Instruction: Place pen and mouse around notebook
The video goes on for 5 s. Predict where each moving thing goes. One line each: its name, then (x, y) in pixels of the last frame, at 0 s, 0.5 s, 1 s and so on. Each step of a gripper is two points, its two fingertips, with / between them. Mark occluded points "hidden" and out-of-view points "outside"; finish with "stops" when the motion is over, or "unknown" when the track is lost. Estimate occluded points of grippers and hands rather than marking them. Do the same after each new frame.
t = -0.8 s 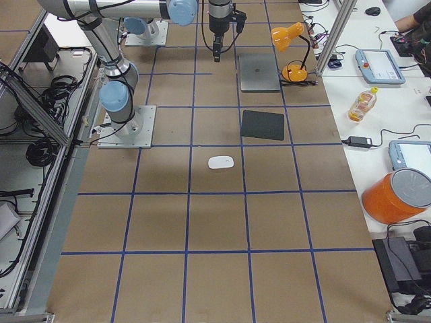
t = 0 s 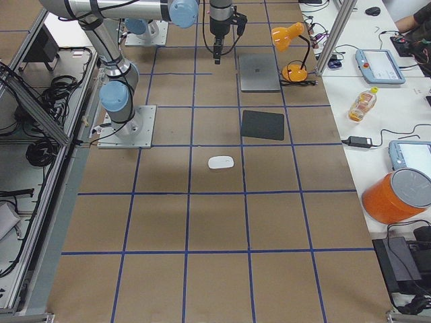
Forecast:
pink pen: hidden hidden hidden (217, 12) (217, 12) (217, 12) (218, 16) (222, 31) (221, 52) (221, 63) (220, 70)
robot's left gripper: outside outside outside (221, 0)/(219, 7) (219, 9)/(218, 15) (218, 13)/(218, 15) (219, 15)/(220, 16) (222, 31)/(223, 32) (222, 54)/(224, 55) (218, 66)/(221, 66) (220, 70)/(224, 70)
robot's right gripper: (220, 50)/(218, 64) (223, 61)/(218, 75) (228, 97)/(221, 111) (229, 130)/(227, 147) (228, 143)/(227, 160) (226, 148)/(226, 165) (225, 154)/(225, 171) (224, 154)/(225, 171) (223, 156)/(224, 171) stops

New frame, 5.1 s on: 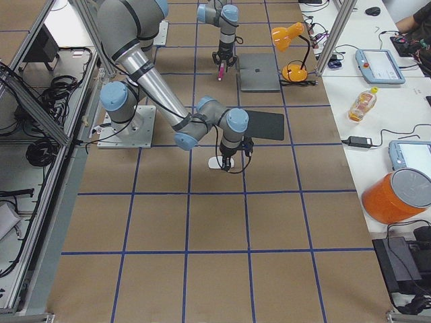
white computer mouse: (221, 162) (236, 150) (252, 137) (267, 125) (268, 123) stops
robot's left gripper: (221, 69)/(226, 70) (228, 53)/(241, 57) (229, 26)/(234, 33) (226, 2)/(227, 10) outside outside stops
robot's right gripper: (223, 159)/(224, 169) (232, 154)/(234, 164) (252, 134)/(253, 144) (270, 121)/(270, 130) (273, 116)/(273, 126) (271, 116)/(272, 126) (269, 106)/(270, 120) (251, 79)/(251, 94) (234, 58)/(232, 71) (228, 53)/(226, 67) (227, 52)/(225, 65)

